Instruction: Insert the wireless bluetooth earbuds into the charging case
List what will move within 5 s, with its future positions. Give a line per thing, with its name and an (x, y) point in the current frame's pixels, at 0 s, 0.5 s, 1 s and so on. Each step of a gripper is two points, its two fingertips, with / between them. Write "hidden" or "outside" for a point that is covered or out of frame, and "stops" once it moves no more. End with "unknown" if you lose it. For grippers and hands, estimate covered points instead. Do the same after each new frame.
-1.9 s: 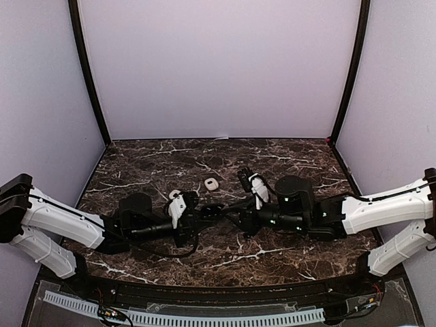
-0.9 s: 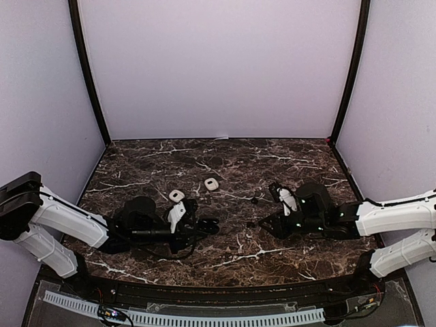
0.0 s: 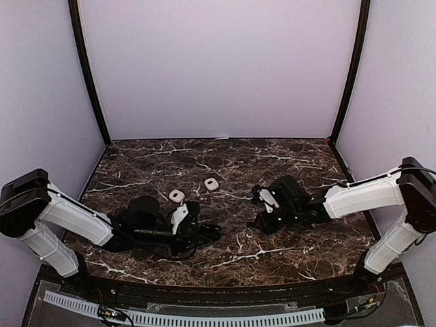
black earbud: (251, 224) (251, 224) (251, 224) (251, 224) (250, 224) (249, 225) (247, 225) (247, 224) (232, 225) (228, 224) (224, 222)
robot's right gripper: (255, 224)/(260, 221) (254, 223)/(259, 220) (250, 221)/(256, 218) (251, 216)/(256, 213) (251, 220)/(255, 217) (249, 223)/(251, 221) (249, 224)/(250, 224) (249, 222)/(250, 221) (236, 224)/(236, 223) (232, 223)/(232, 222) (231, 222)/(231, 221)

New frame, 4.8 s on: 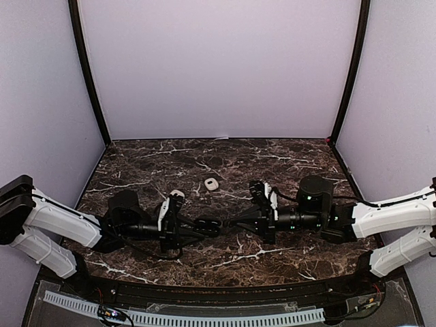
black earbud: (226, 223) (221, 222) (215, 224) (212, 225) (214, 223) (215, 225) (213, 225) (212, 222) (212, 223) (212, 224) (210, 226)
robot's right gripper: (231, 222)/(231, 222) (228, 222)/(228, 221) (220, 225)/(220, 224) (217, 227)/(217, 227) (220, 230)/(221, 221) (229, 228)/(236, 201) (239, 207)/(256, 187) (247, 201)/(269, 184) (254, 202)/(275, 191) (263, 200)/(282, 193) (267, 195)/(283, 190)

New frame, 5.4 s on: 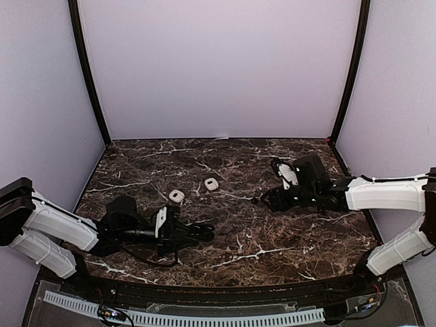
robot's right gripper: (262, 198)/(277, 192) (268, 191)/(278, 188) (257, 198)/(264, 196) (246, 201)/(253, 198) (247, 200)/(254, 197) (248, 201)/(255, 198) (249, 200)/(256, 197) (253, 199)/(258, 196) (257, 197)/(259, 196) (259, 197)/(260, 197) (256, 198)/(257, 198)

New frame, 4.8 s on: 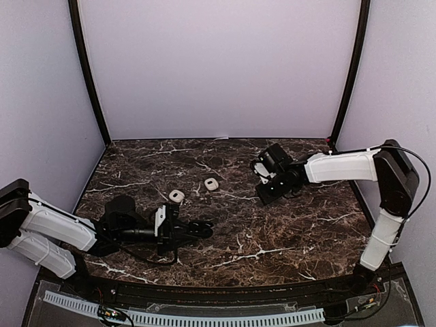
black charging case: (200, 229) (202, 236) (202, 238) stops
black earbud: hidden (240, 202) (201, 233) (196, 235) hidden hidden hidden hidden hidden (196, 235) hidden
robot's left gripper: (196, 231)/(197, 238) (197, 237)/(197, 245) stops
robot's right gripper: (262, 196)/(262, 195) (242, 202)/(242, 201) (206, 230)/(206, 230) (198, 236)/(198, 236) (197, 235)/(197, 234) (194, 235)/(194, 234) (195, 236)/(195, 235) (197, 239)/(197, 238) (196, 241)/(196, 238) (200, 240)/(201, 230) (211, 220)/(211, 220)

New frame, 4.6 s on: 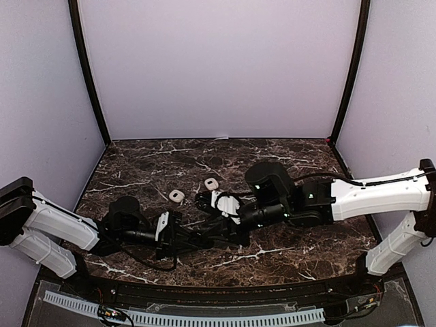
black charging case: (202, 239) (202, 240) (202, 241) (206, 237) (213, 228) (220, 220) (223, 216) stops
robot's left gripper: (198, 240)/(197, 248) (198, 240)/(197, 248) (198, 241)/(197, 249) (198, 237)/(198, 245) (208, 210)/(210, 213) (217, 214)/(225, 217) (186, 198)/(205, 205) (127, 172)/(152, 179) (95, 173)/(119, 173) stops
robot's right gripper: (203, 236)/(204, 225) (210, 227)/(210, 226) (204, 241)/(204, 240) (213, 227)/(213, 227) (263, 192)/(263, 192) (291, 180)/(293, 180) (297, 174)/(315, 171) (299, 169)/(327, 163) (319, 171)/(342, 167) (325, 169)/(349, 168) (325, 169)/(349, 169)

